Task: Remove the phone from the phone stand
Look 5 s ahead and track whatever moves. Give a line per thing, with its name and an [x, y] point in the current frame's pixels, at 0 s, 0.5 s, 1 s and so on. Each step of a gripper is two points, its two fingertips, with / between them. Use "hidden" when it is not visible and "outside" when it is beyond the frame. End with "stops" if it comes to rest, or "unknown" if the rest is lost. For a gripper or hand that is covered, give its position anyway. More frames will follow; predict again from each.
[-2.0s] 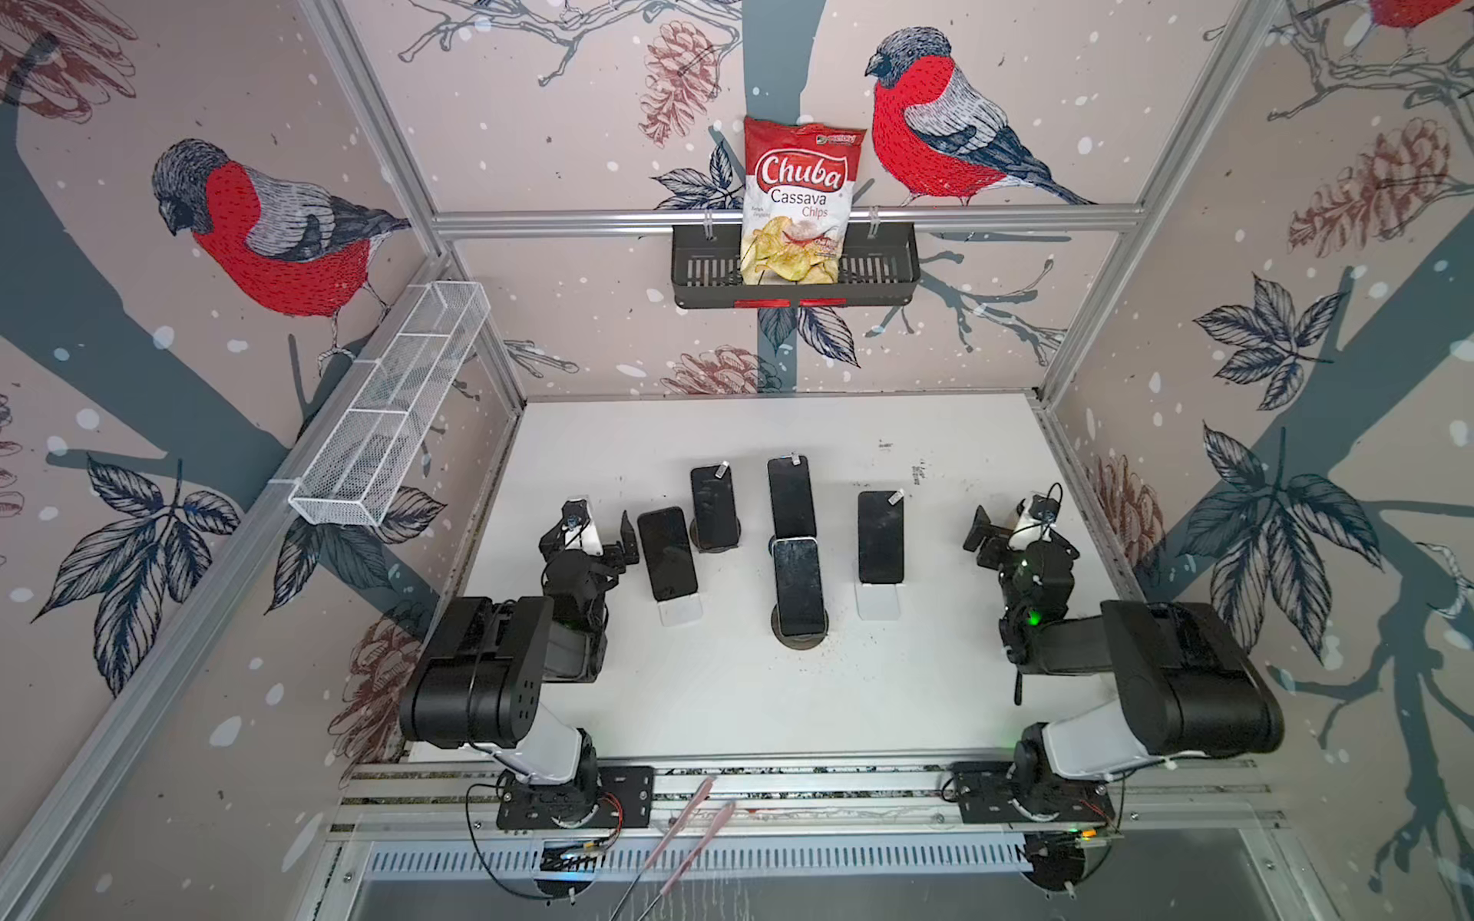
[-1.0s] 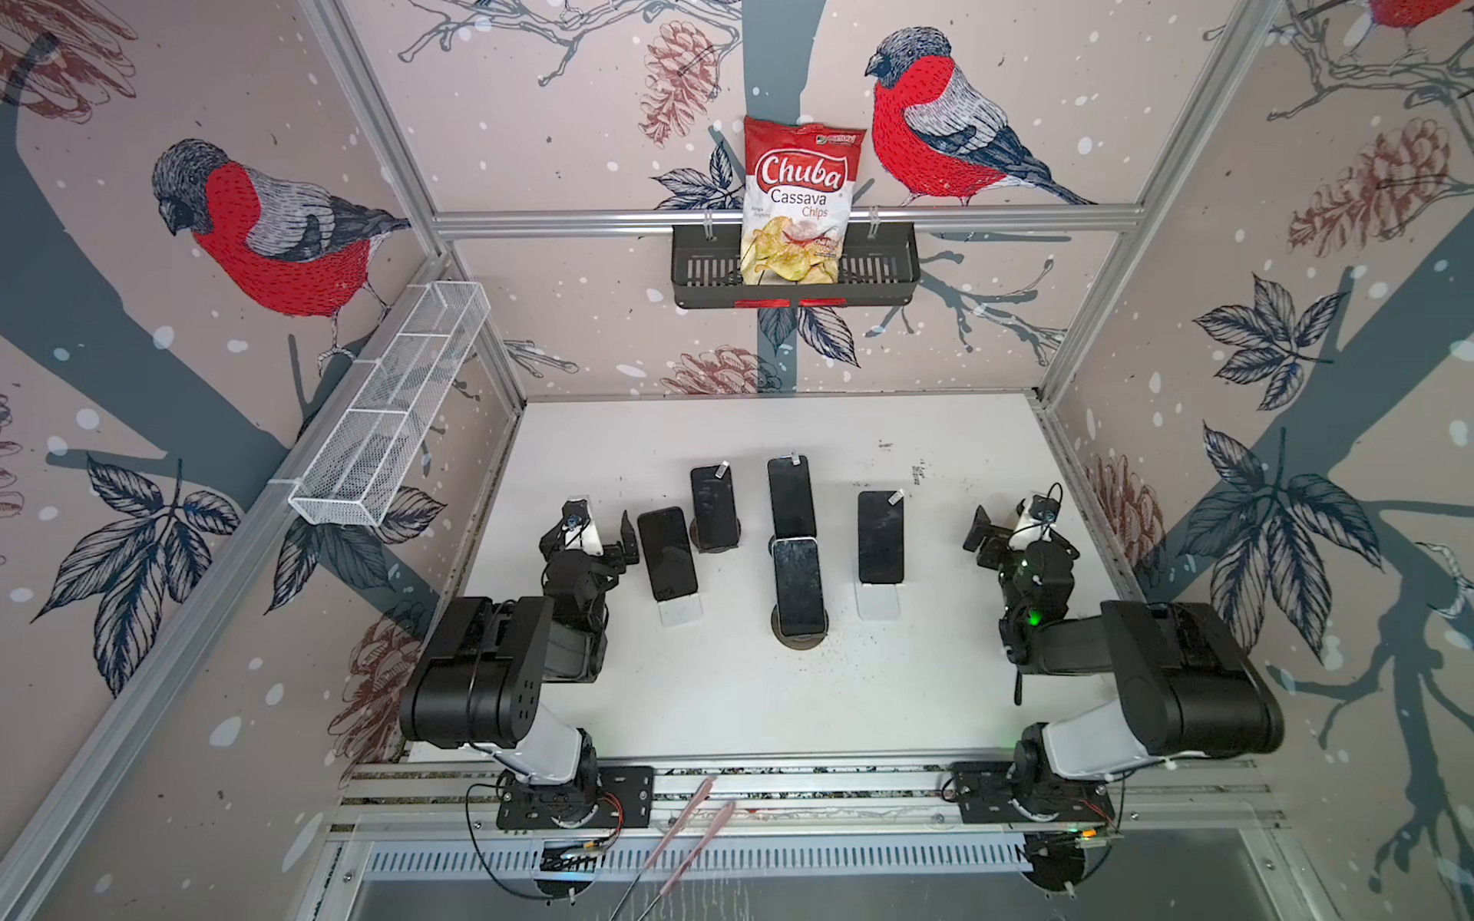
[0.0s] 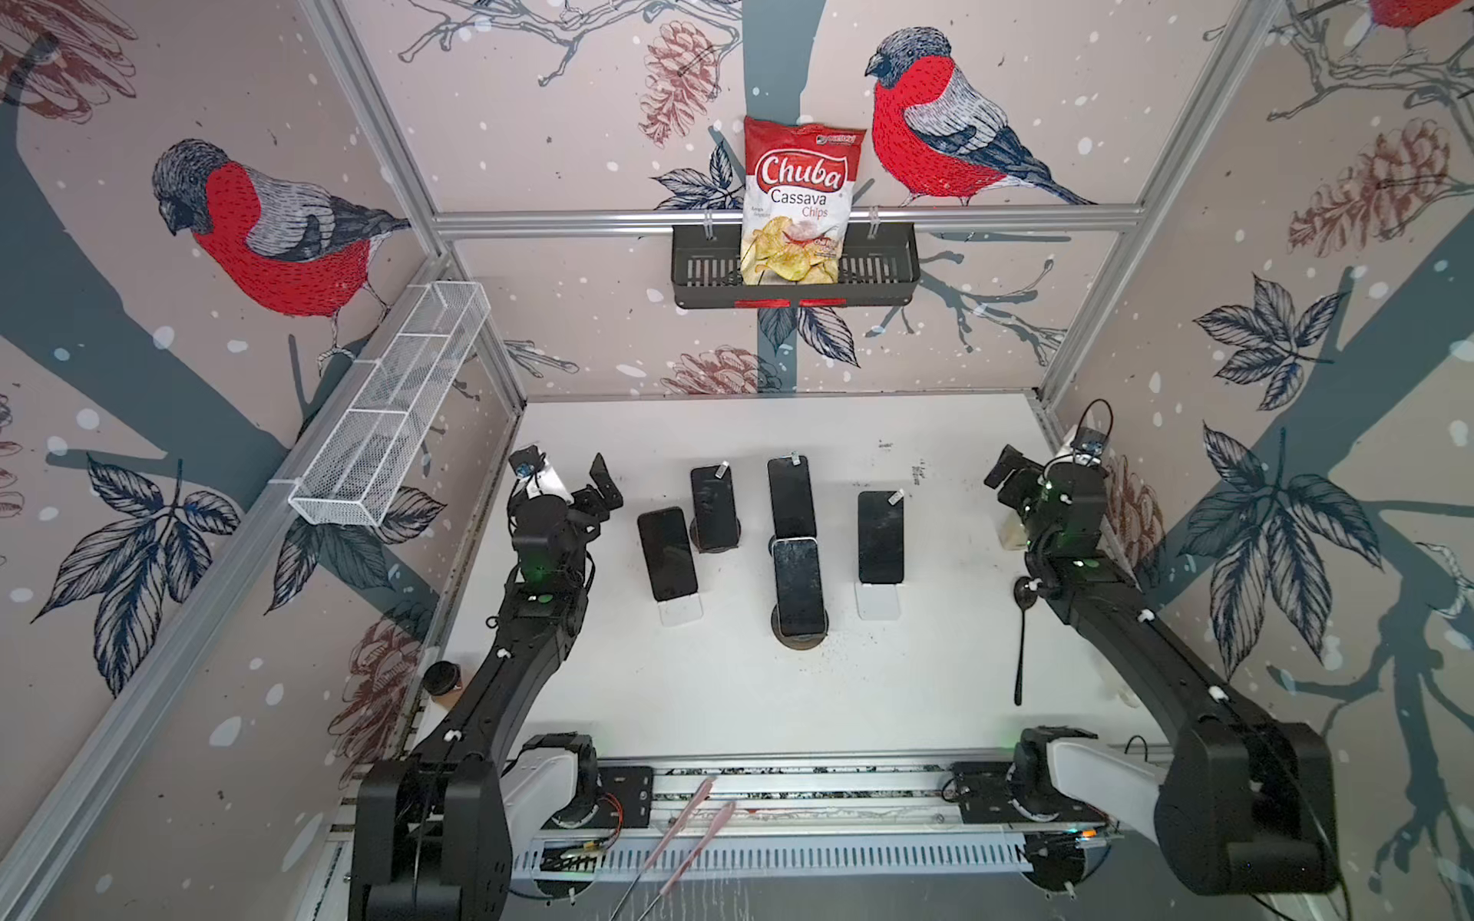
robot's left gripper: [541, 476]/[599, 456] [572, 480]/[623, 458] [669, 477]/[720, 469] [743, 478]/[792, 481] [775, 476]/[823, 484] [783, 477]/[831, 486] [780, 479]/[828, 488] [778, 483]/[826, 492] stops
robot's right gripper: [1009, 448]/[1066, 472] [963, 444]/[1018, 461] [929, 456]/[983, 467] [918, 472]/[971, 479] [902, 493]/[953, 496] [880, 511]/[932, 511] [860, 525]/[915, 526] [852, 531]/[907, 531] stops

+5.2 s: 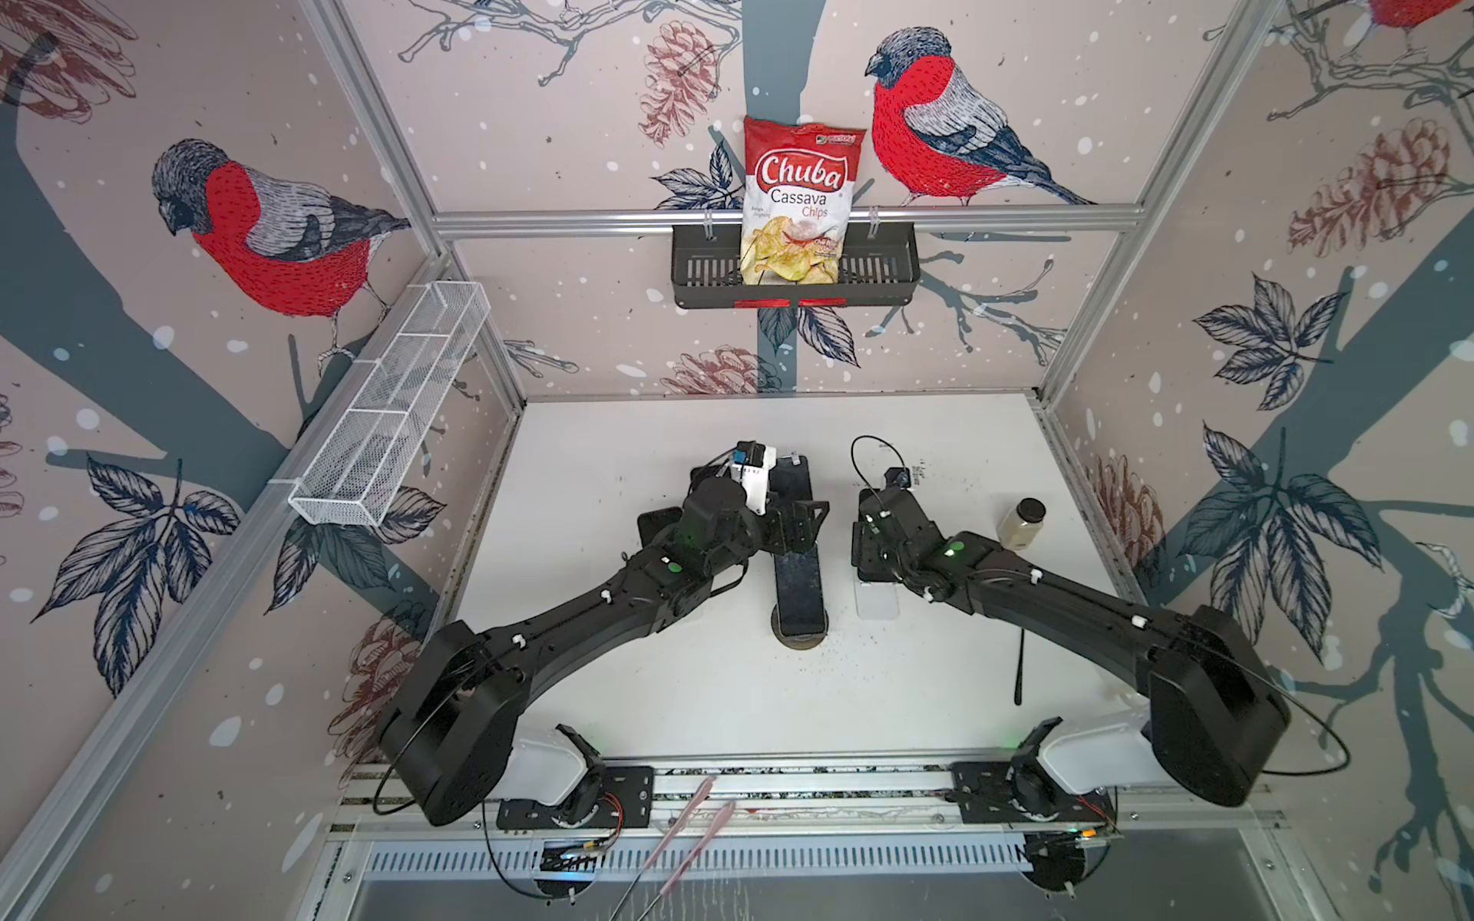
black smartphone: [880, 536] [882, 536] [885, 535] [897, 524] [921, 511] [963, 523] [944, 541] [943, 526] [946, 502] [944, 493] [940, 488]
robot's left gripper: [780, 496]/[828, 506] [813, 516]/[862, 535] [800, 536]/[848, 563] [817, 541]/[861, 578] [835, 536]/[878, 574] stops
robot's right gripper: [857, 533]/[898, 533] [862, 532]/[904, 532] [863, 528]/[905, 528] [869, 520]/[911, 522] [904, 505]/[947, 512] [949, 516]/[991, 528] [929, 535]/[968, 545] [925, 524]/[963, 531] [929, 499]/[966, 502] [927, 499]/[963, 502] [917, 493]/[953, 496]

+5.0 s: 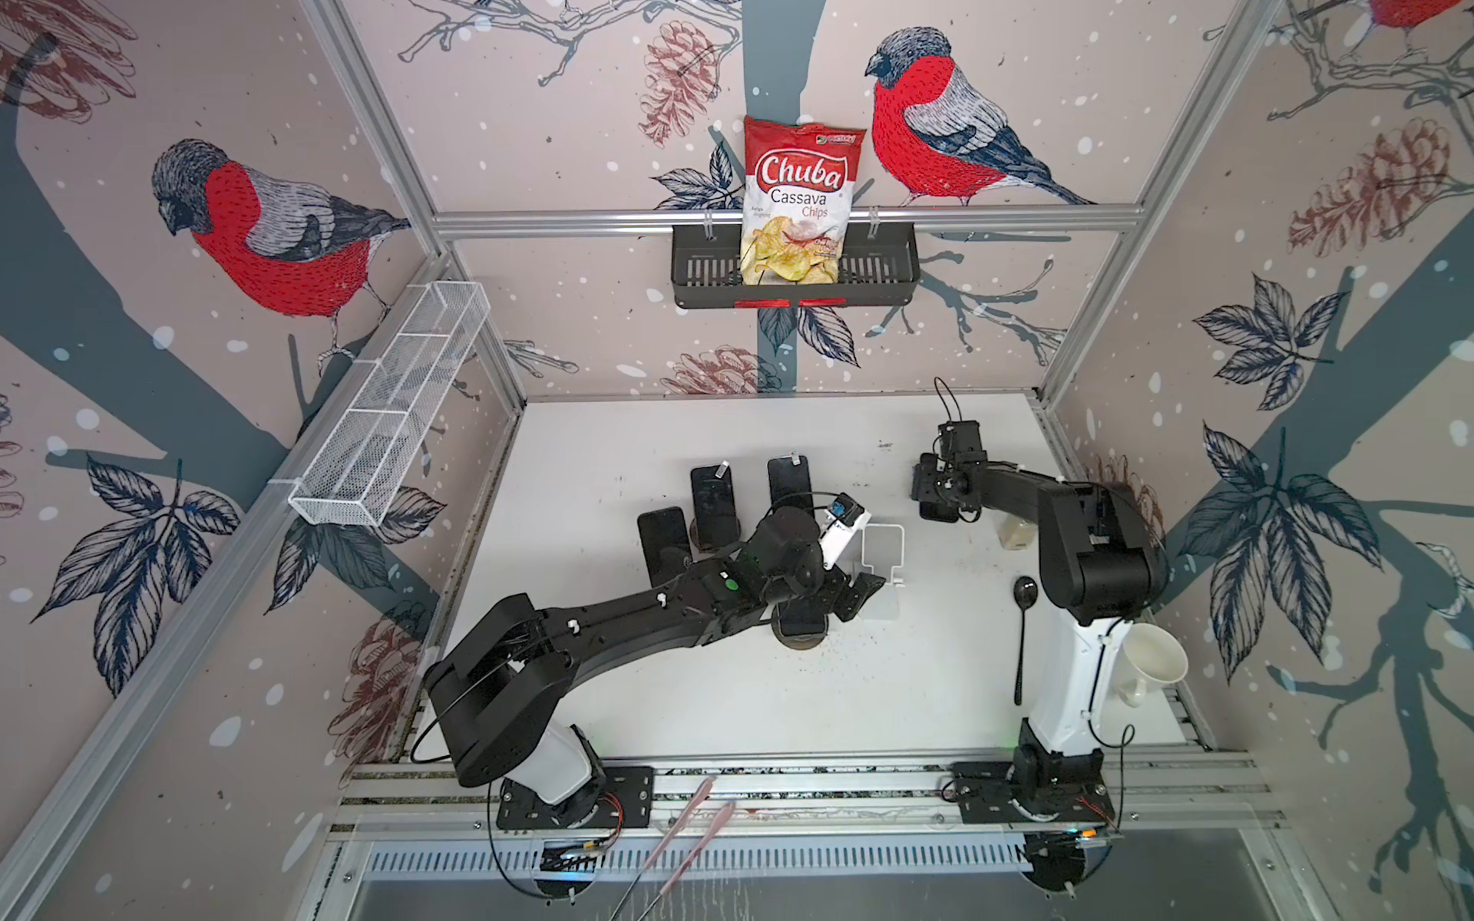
white phone stand: [880, 576] [880, 576] [880, 576] [880, 576] [880, 576] [880, 576] [879, 576] [879, 572] [889, 553] [890, 511] [885, 478]
robot's left gripper: [842, 542]/[884, 582] [842, 542]/[883, 583] [841, 540]/[883, 580] [846, 533]/[890, 570] [828, 529]/[875, 564] [794, 533]/[846, 559] stops
robot's right gripper: [917, 493]/[953, 496] [914, 492]/[954, 495] [914, 497]/[963, 500] [923, 494]/[975, 498] [912, 503]/[962, 508] [868, 545]/[921, 540] [853, 555]/[905, 549] [861, 551]/[894, 549] [873, 531]/[907, 530] [877, 485]/[909, 485] [871, 454]/[901, 453]

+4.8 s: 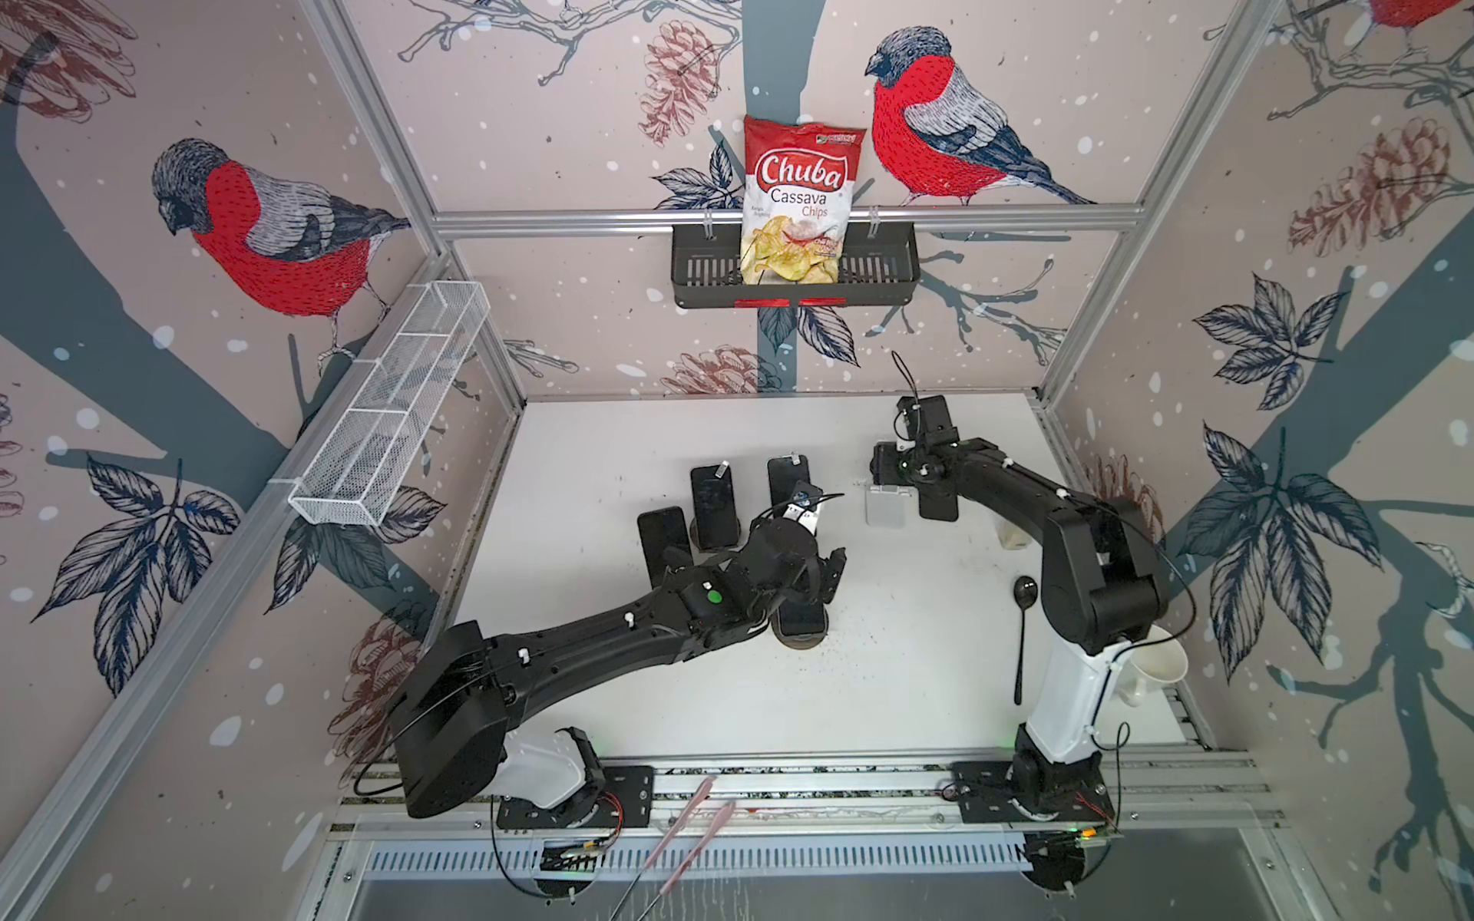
robot's left gripper: [789, 526]/[842, 551] [788, 528]/[841, 553] [788, 529]/[840, 554] [783, 531]/[835, 556] [773, 530]/[830, 553] [752, 541]/[808, 556] [744, 587]/[795, 601] [739, 604]/[788, 616] [739, 620]/[786, 633] [757, 631]/[794, 648] [765, 631]/[800, 649]
robot's right gripper: [874, 465]/[905, 465] [867, 450]/[896, 448] [853, 449]/[882, 446] [847, 465]/[883, 460] [847, 451]/[895, 445] [852, 465]/[903, 457] [830, 515]/[878, 502] [798, 561]/[845, 542] [776, 571]/[825, 553] stops

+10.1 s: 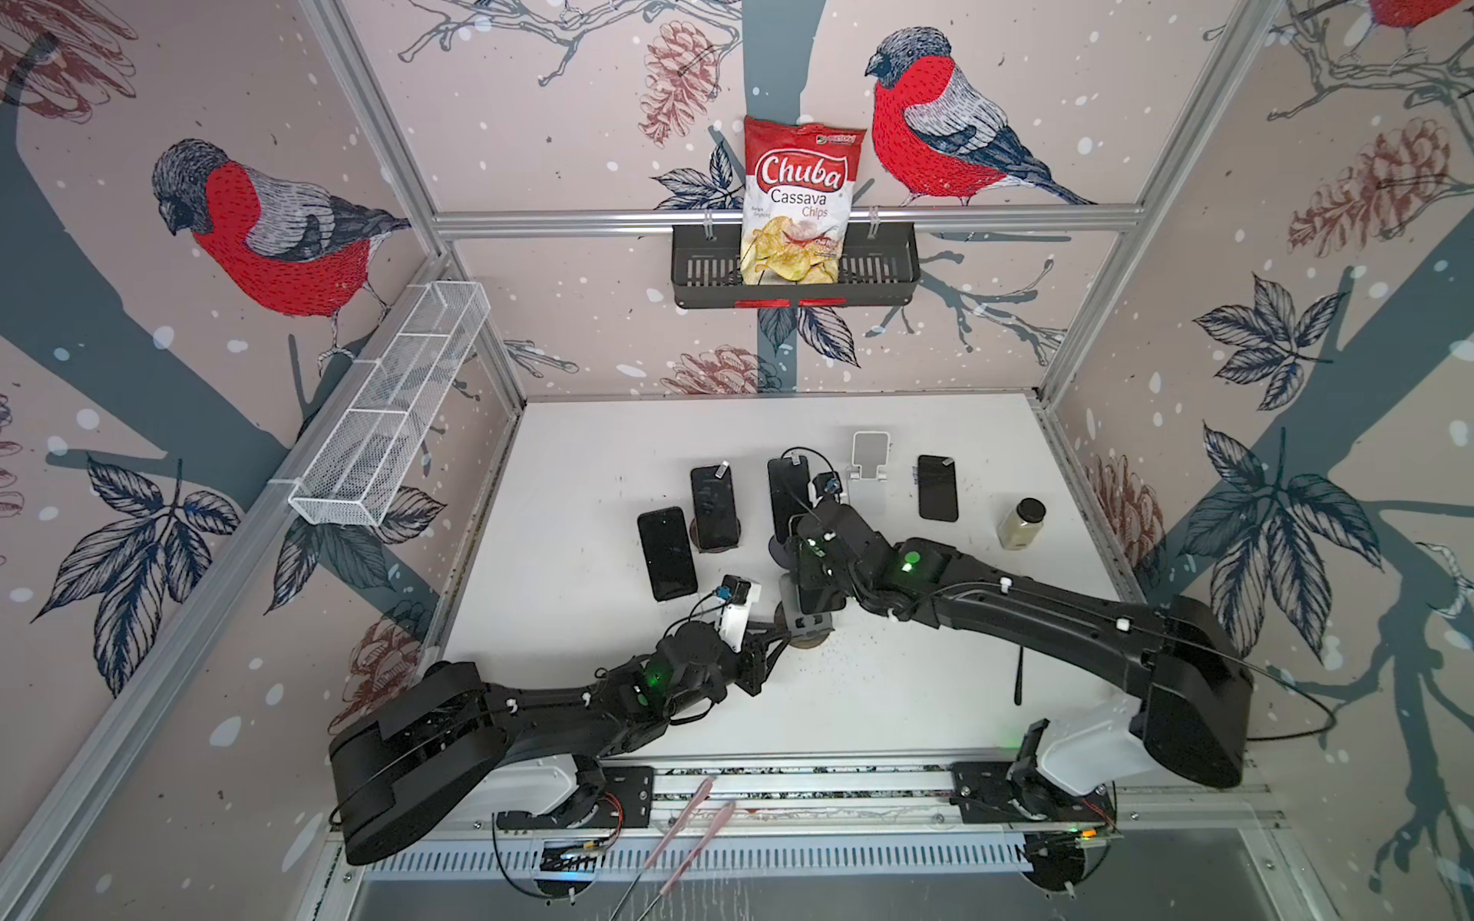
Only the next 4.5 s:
dark blue-edged smartphone: [818, 564] [887, 562] [913, 564] [924, 568] [933, 571] [935, 567] [942, 575] [941, 567] [938, 559] [930, 555]
robot's right gripper: [789, 543]/[830, 535] [862, 535]/[903, 535] [902, 542]/[942, 547] [917, 545]/[955, 552] [914, 549]/[951, 556] [916, 546]/[953, 553] [922, 556]/[961, 563] [922, 550]/[960, 557] [919, 544]/[956, 551] [910, 540]/[948, 546]

